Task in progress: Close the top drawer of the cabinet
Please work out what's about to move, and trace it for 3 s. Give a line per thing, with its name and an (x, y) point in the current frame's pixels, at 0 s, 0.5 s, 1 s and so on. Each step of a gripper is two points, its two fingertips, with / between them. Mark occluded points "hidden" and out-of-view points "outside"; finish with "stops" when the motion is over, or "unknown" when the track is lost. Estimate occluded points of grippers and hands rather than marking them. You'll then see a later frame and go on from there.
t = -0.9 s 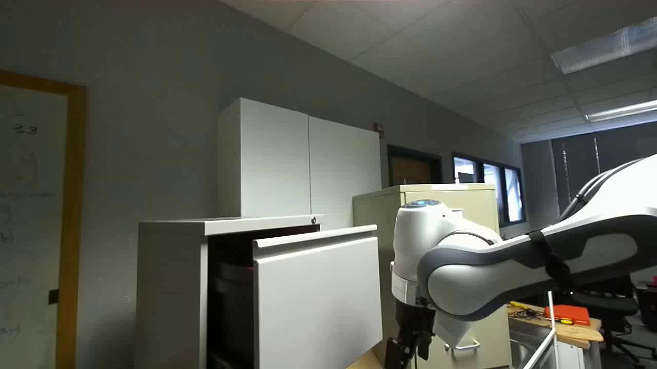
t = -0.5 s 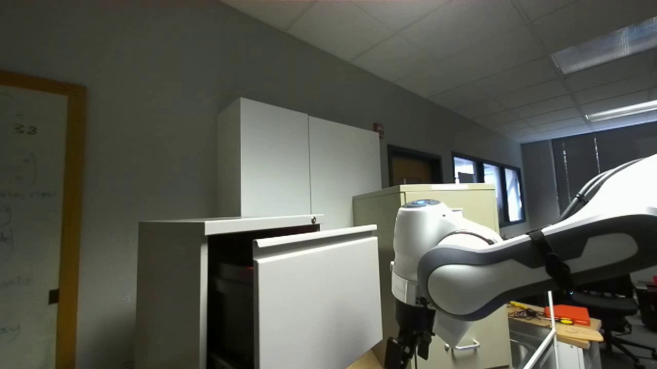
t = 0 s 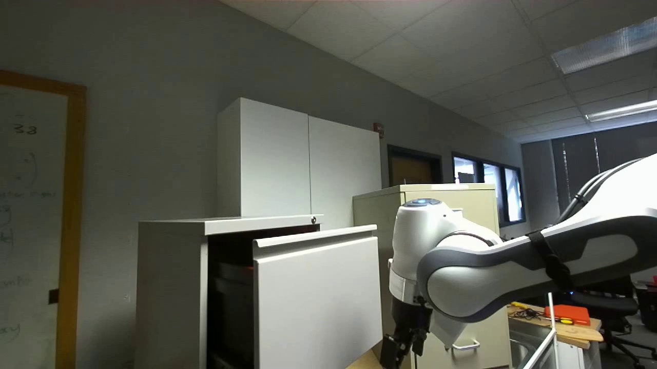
white cabinet drawer: (304, 300) (304, 300) (304, 300) (303, 300) (298, 299) (285, 296) (274, 294)
gripper: (417, 353)/outside (381, 329)/(359, 353) (321, 300)/(311, 309) (289, 268)/(289, 269) (286, 252)/(286, 252) (276, 250)/(276, 250) (257, 250)/(257, 250)

